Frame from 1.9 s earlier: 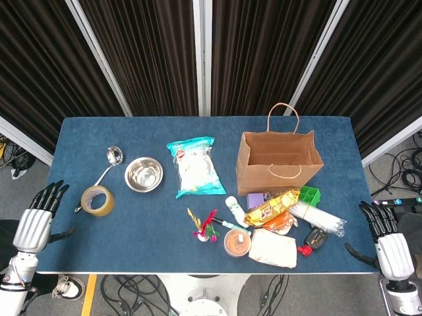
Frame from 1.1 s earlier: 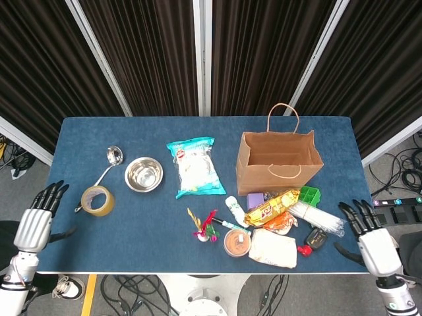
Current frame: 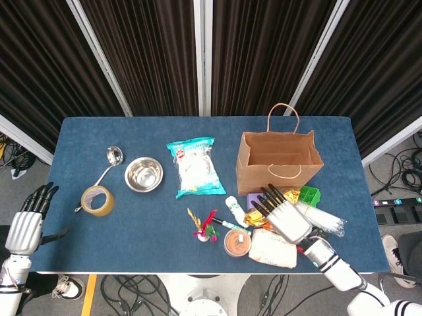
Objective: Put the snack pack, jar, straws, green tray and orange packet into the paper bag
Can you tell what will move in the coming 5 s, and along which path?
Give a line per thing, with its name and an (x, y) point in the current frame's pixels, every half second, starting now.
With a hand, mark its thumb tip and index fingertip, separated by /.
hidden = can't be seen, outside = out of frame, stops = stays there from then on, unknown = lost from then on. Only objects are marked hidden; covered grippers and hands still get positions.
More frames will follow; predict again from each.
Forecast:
gold snack pack: (272, 207) (272, 207) (272, 207) (271, 209) (265, 210) (268, 186) (274, 163) (284, 145) (285, 143) (261, 167) (251, 158)
right robot hand: (266, 228)/(252, 203) (266, 226)/(251, 204) (266, 225)/(254, 205) (266, 226)/(256, 205) (263, 225)/(250, 208) (270, 209)/(257, 185) (276, 187)/(268, 157) (279, 160)/(284, 130) (278, 156)/(286, 127) (273, 166)/(286, 121) (270, 176)/(283, 126)

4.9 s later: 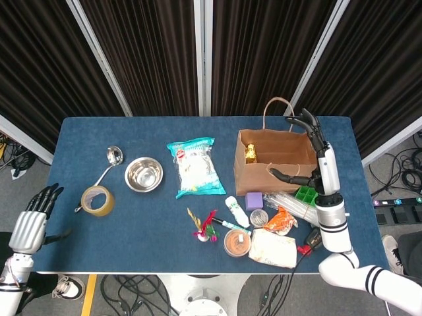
clear jar with brown contents: (237, 242) (237, 242) (237, 242) (237, 242) (237, 242) (237, 242) (238, 243) (238, 243) (238, 233) (251, 198) (280, 156)
right robot hand: (270, 170)/(286, 118) (270, 213)/(264, 175) (271, 241)/(253, 210) (267, 248)/(249, 214) (253, 257)/(230, 222) (249, 259)/(224, 226) (246, 259)/(224, 229) (245, 257)/(225, 231) (245, 249)/(226, 220) (258, 222)/(245, 188) (282, 182)/(279, 144)

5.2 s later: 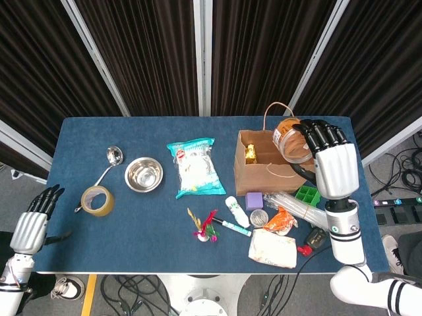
clear jar with brown contents: (293, 140) (282, 149) (279, 157) (277, 167) stops
right robot hand: (291, 165)/(293, 126) (278, 169)/(280, 134) (280, 165)/(284, 125) (273, 181)/(275, 141) (272, 223)/(264, 191) (308, 235)/(298, 209) (327, 230)/(325, 203) (321, 235)/(324, 209) (318, 235)/(321, 209) (315, 232)/(318, 211) (315, 227)/(319, 217)

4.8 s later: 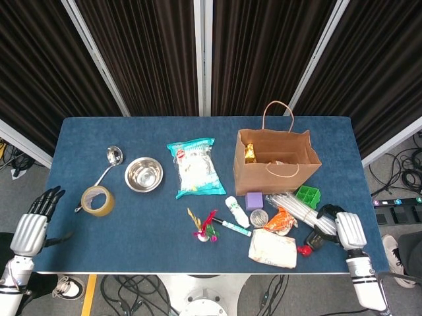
bundle of clear straws: (306, 214) (306, 212) (299, 213) (277, 208) (285, 154) (291, 147) (298, 153) (288, 150) (291, 159) stops
left robot hand: (72, 234)/(65, 191) (73, 232)/(65, 189) (74, 230)/(66, 188) (73, 230)/(64, 187) (71, 228)/(61, 186) (71, 226)/(59, 184) (72, 226)/(59, 184) (69, 225)/(57, 182) (69, 224)/(56, 181) (71, 225)/(60, 182) (72, 226)/(61, 183)
right robot hand: (315, 227)/(318, 217) (316, 227)/(320, 218) (313, 229)/(317, 220) (299, 230)/(301, 218) (306, 184)/(308, 169) (313, 170)/(313, 156) (318, 167)/(320, 157) (302, 160)/(303, 150) (302, 157)/(298, 129) (280, 171)/(274, 142) (314, 218)/(309, 194)

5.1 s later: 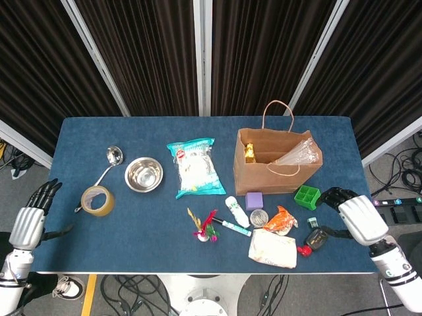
green compartment tray: (307, 197) (307, 197) (307, 197) (307, 197) (308, 197) (310, 198) (331, 192) (356, 174) (309, 141) (284, 142) (268, 157)
left robot hand: (73, 226)/(61, 183) (71, 228)/(61, 186) (72, 228)/(62, 186) (71, 228)/(62, 186) (70, 228)/(61, 186) (71, 228)/(61, 186) (73, 229)/(63, 186) (73, 228)/(63, 185) (67, 227)/(55, 183) stops
right robot hand: (321, 228)/(316, 204) (322, 217)/(325, 190) (313, 210)/(322, 185) (307, 209)/(313, 184) (304, 208)/(309, 187) (306, 207)/(311, 193) (327, 204)/(335, 191) (349, 190)/(362, 177) (302, 156)/(312, 142) (280, 157)/(284, 132) (278, 156)/(288, 118)

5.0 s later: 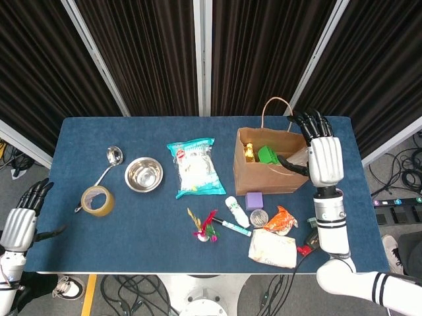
orange packet: (281, 221) (281, 221) (281, 221) (281, 221) (281, 221) (281, 221) (281, 223) (284, 217) (287, 205) (302, 166) (296, 142)
right robot hand: (278, 156)/(288, 118) (282, 193)/(287, 153) (300, 226)/(293, 194) (296, 227)/(285, 200) (292, 229)/(279, 204) (288, 231)/(274, 208) (288, 232)/(275, 214) (290, 226)/(280, 211) (294, 216)/(287, 201) (308, 181)/(308, 165) (298, 156)/(300, 140)

